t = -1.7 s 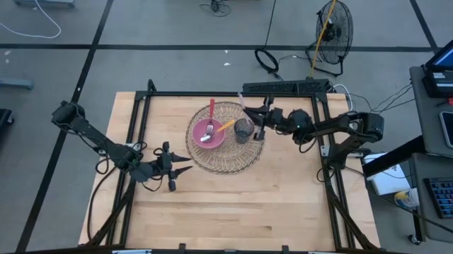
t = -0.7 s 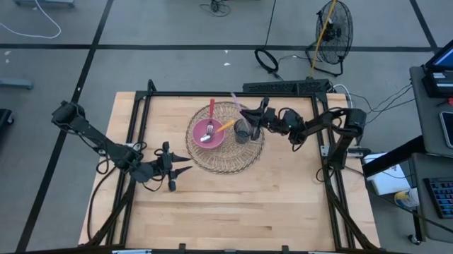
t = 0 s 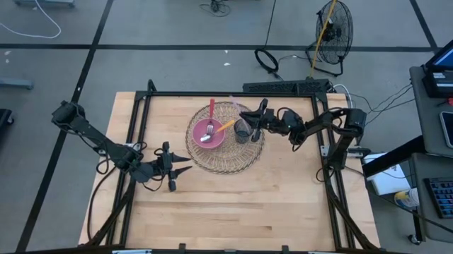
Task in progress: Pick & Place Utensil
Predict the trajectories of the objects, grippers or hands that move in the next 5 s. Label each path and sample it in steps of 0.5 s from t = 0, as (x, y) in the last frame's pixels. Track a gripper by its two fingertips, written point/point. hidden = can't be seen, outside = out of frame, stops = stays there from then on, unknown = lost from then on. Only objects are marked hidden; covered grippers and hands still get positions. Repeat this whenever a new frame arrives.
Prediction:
light purple straw: (240, 113) (240, 117) (240, 121) (240, 121) (235, 121) (231, 121) stops
robot's left gripper: (191, 160)/(192, 166) (191, 160)/(192, 166) (191, 160)/(192, 166) (191, 160)/(192, 166) (191, 160)/(192, 166) (191, 160)/(192, 166) (191, 155)/(193, 161) (196, 143)/(198, 150) (201, 128)/(203, 134) (195, 126)/(197, 132) (184, 127)/(186, 132)
robot's right gripper: (240, 113)/(240, 113) (241, 117)/(241, 117) (241, 122)/(241, 122) (241, 122)/(241, 122) (240, 124)/(241, 120) (240, 124)/(241, 119) (255, 129)/(255, 125) (265, 137)/(265, 133) (264, 145)/(264, 141) (274, 141)/(274, 136) (277, 144)/(278, 140)

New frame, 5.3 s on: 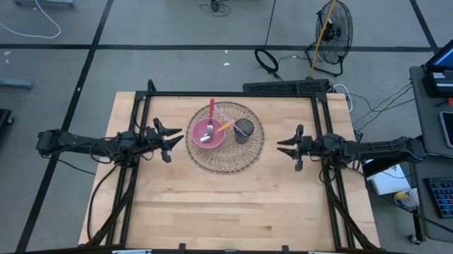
robot's left gripper: (182, 130)/(184, 136) (183, 133)/(184, 138) (184, 136)/(185, 142) (184, 136)/(185, 142) (177, 133)/(178, 139) (176, 140)/(176, 147) (177, 149)/(177, 156) stops
robot's right gripper: (277, 147)/(277, 143) (278, 150)/(278, 146) (281, 148)/(281, 143) (285, 149)/(285, 145) stops

